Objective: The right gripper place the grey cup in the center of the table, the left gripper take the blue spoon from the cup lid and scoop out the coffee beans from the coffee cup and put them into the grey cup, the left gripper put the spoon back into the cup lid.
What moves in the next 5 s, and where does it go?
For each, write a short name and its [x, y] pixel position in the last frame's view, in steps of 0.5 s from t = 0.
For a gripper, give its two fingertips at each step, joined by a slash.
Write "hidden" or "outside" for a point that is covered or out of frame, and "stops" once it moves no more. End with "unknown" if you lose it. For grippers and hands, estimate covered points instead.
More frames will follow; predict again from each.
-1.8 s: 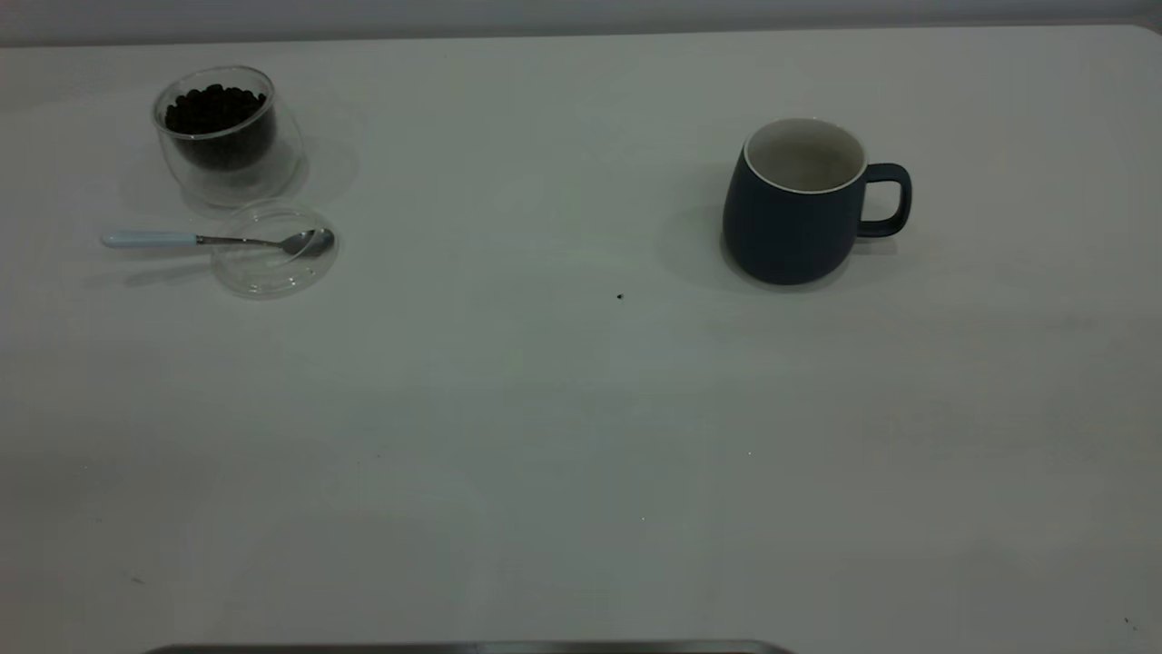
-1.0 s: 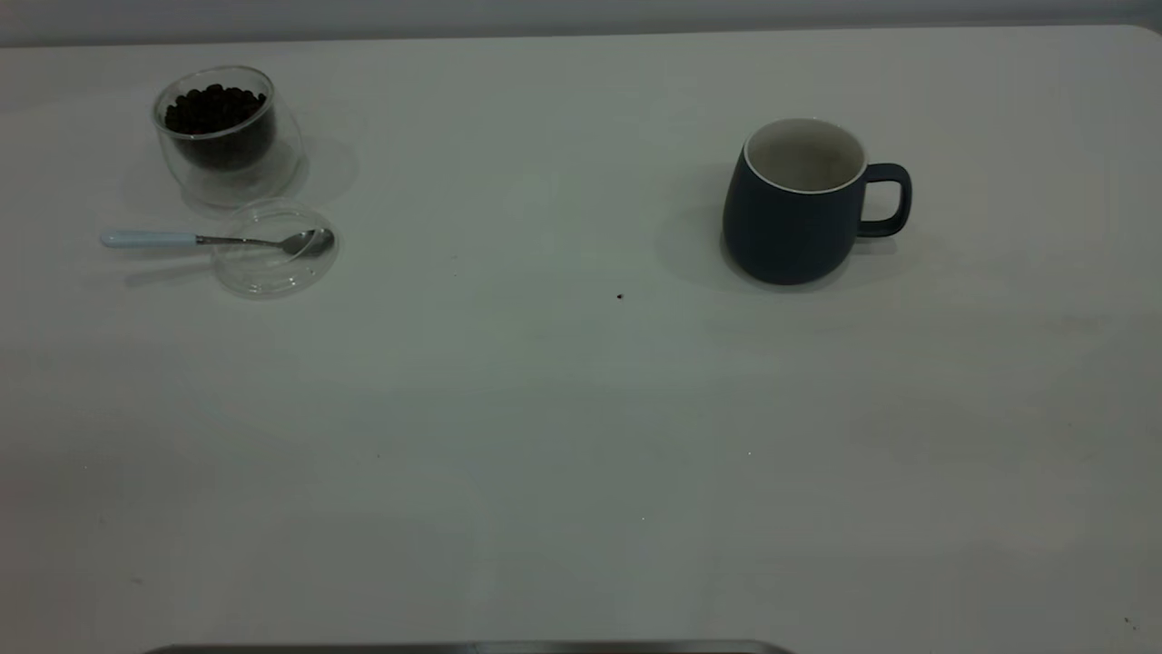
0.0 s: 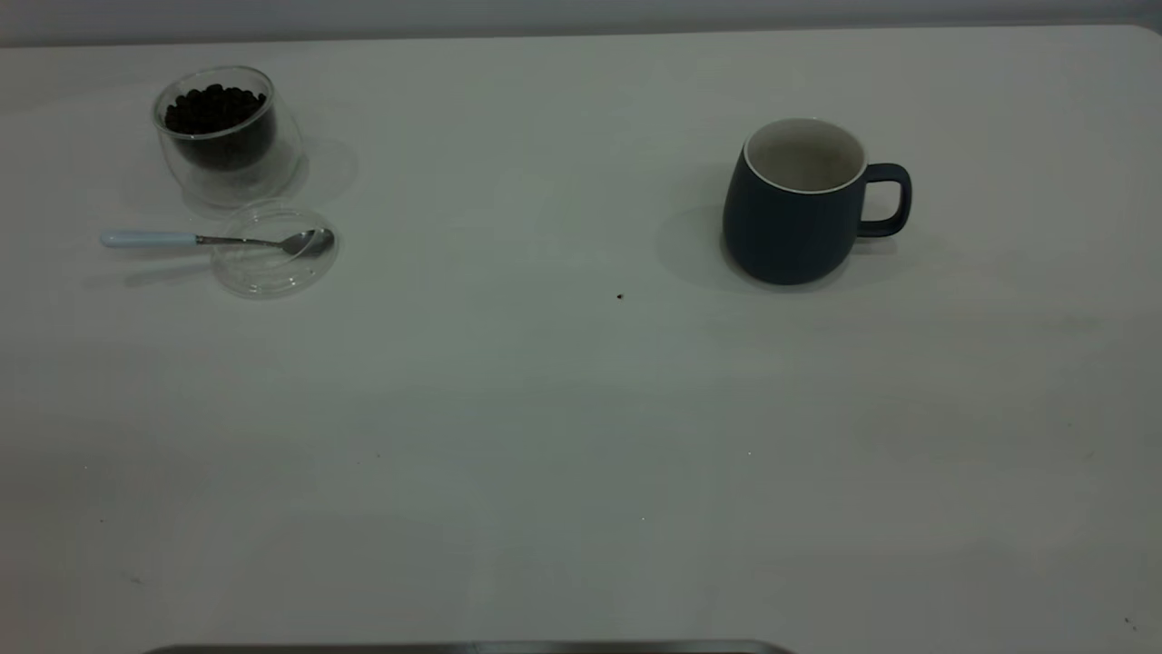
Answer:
dark grey mug: [804, 202] [804, 202] [804, 202] [804, 202] [804, 202] [804, 202] [802, 201] [797, 200] [781, 203] [652, 191] [563, 185]
robot's right gripper: outside outside outside [1025, 29]/[1065, 45] [976, 139]/[1009, 139] [907, 188]/[926, 168] [901, 175]/[912, 141] [887, 239]/[896, 205] [831, 251]/[841, 218] [699, 227]/[710, 195] [605, 209]/[619, 179]

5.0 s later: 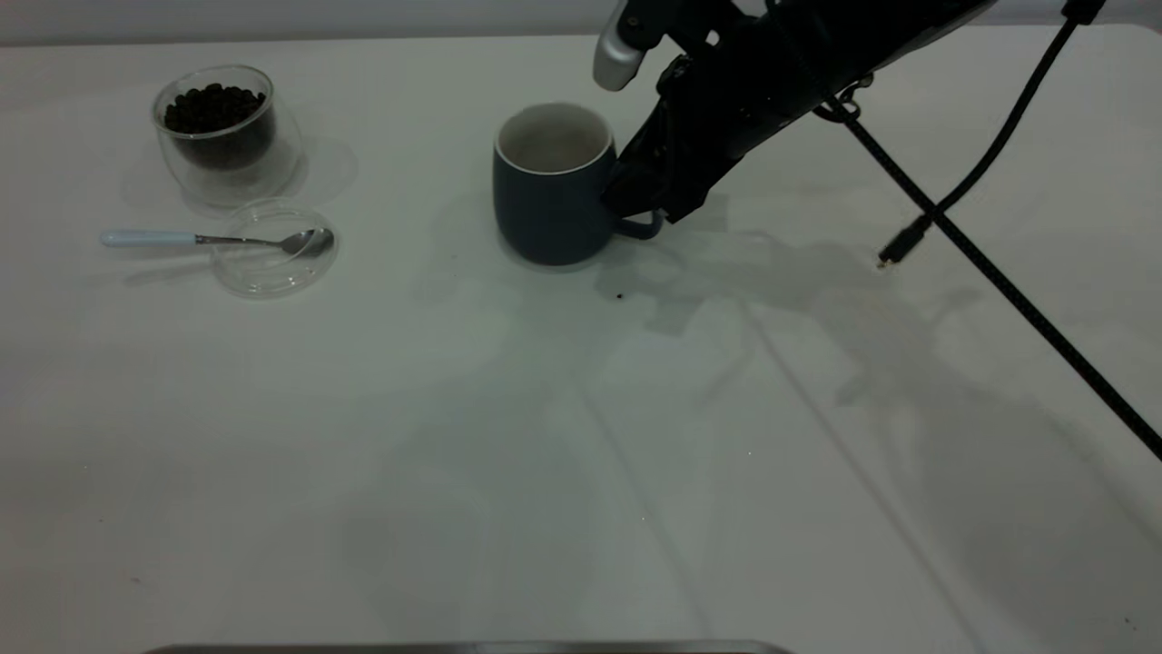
robot's right gripper: [605, 209]/[619, 179] [615, 129]/[631, 99] outside outside outside outside outside outside outside stops

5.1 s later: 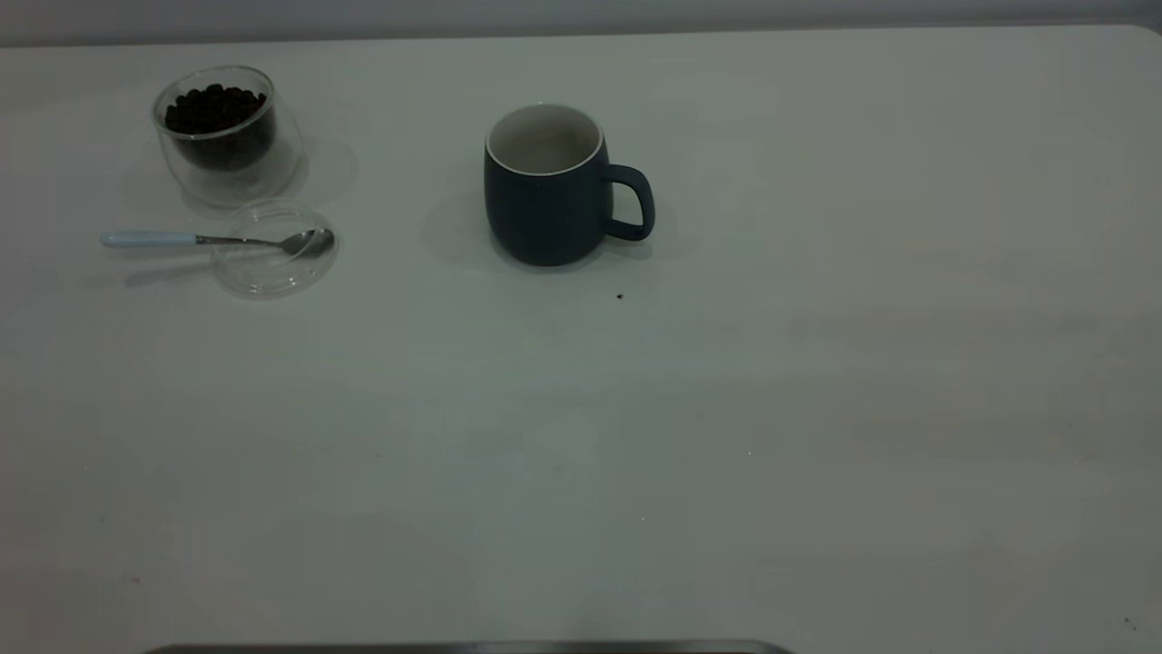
robot's left gripper: outside outside outside outside outside [42, 239]/[84, 199] [107, 231]/[147, 204] [128, 244]/[165, 216] [129, 251]/[165, 223] [132, 247]/[160, 226] [138, 243]/[154, 231]

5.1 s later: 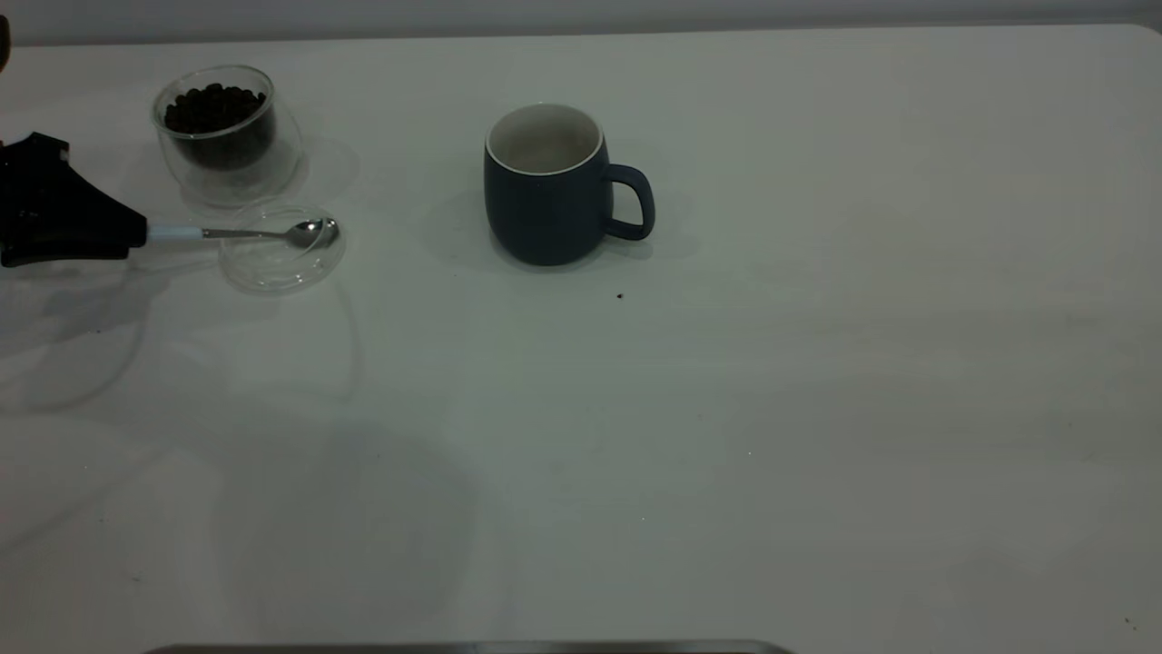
blue-handled spoon: [225, 234] [230, 231] [236, 224] [228, 177] [169, 75] [91, 66] [79, 108] [94, 107] [144, 112] stops
clear glass lid: [281, 249] [286, 246] [292, 239] [298, 230] stops
robot's left gripper: [138, 242]/[153, 231] [144, 239]/[158, 227] [154, 232]/[163, 222] [145, 183]/[152, 174] [120, 80]/[123, 70] outside outside outside/[2, 105] [74, 115]/[79, 104] [62, 119]/[66, 108] [59, 141]/[61, 128]

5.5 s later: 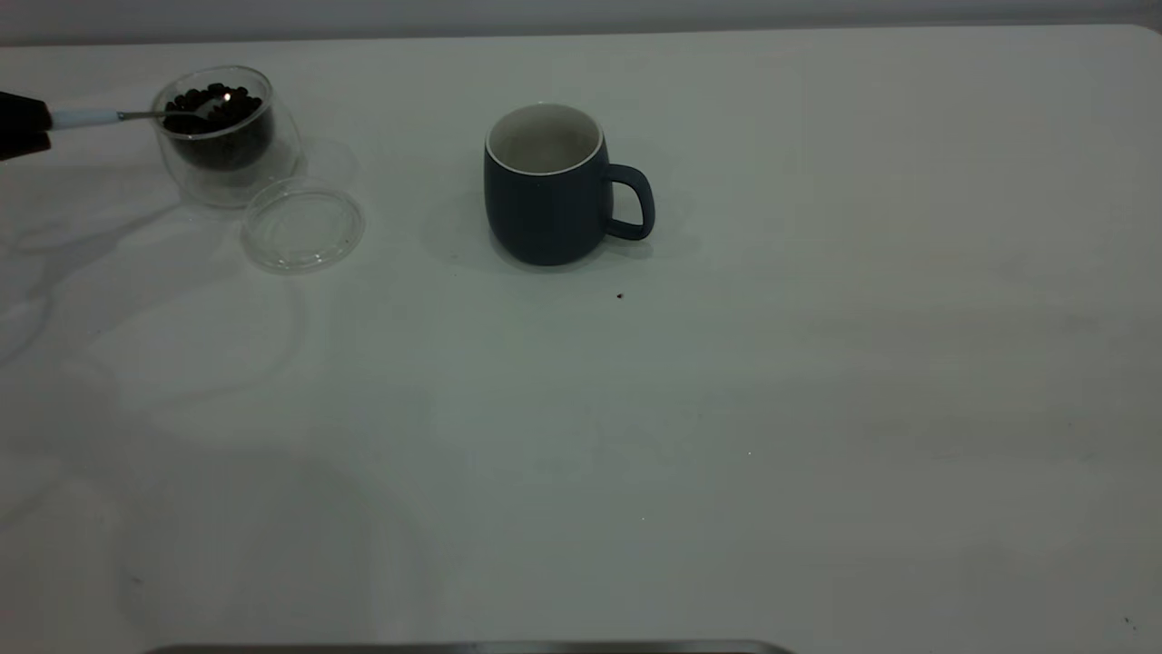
blue-handled spoon: [134, 114] [134, 116] [134, 118] [156, 120] [267, 120] [361, 118] [385, 106] [410, 95] [430, 87] [426, 99] [426, 96]
robot's left gripper: [53, 132]/[54, 118] [40, 123]/[39, 108] [41, 118]/[39, 102] [55, 139]/[54, 123] [186, 134]/[186, 119] [268, 117]/[269, 102] [285, 113]/[286, 98] [327, 118]/[328, 103] [347, 96]/[348, 84] [345, 102]/[347, 94] [342, 106]/[345, 105]

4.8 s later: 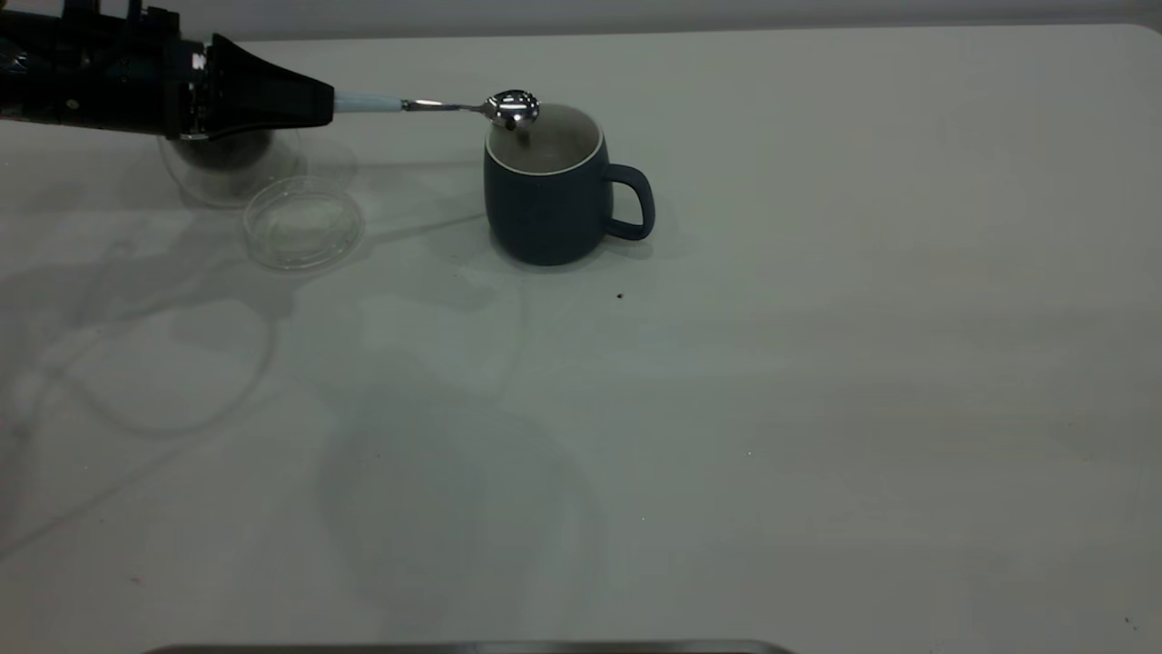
blue-handled spoon: [423, 105] [430, 83] [251, 107] [186, 155] [199, 202] [205, 213] [213, 209] [244, 213] [248, 218] [254, 220] [263, 218]
robot's left gripper: [342, 108]/[345, 105] [345, 90]/[347, 87] [168, 121]/[169, 111] [81, 157]/[81, 144] [113, 226]/[115, 213] [127, 238]/[129, 226] [126, 227]/[127, 213] [172, 228]/[173, 215] [170, 231]/[172, 218] [168, 247]/[175, 198] [145, 236]/[147, 175]

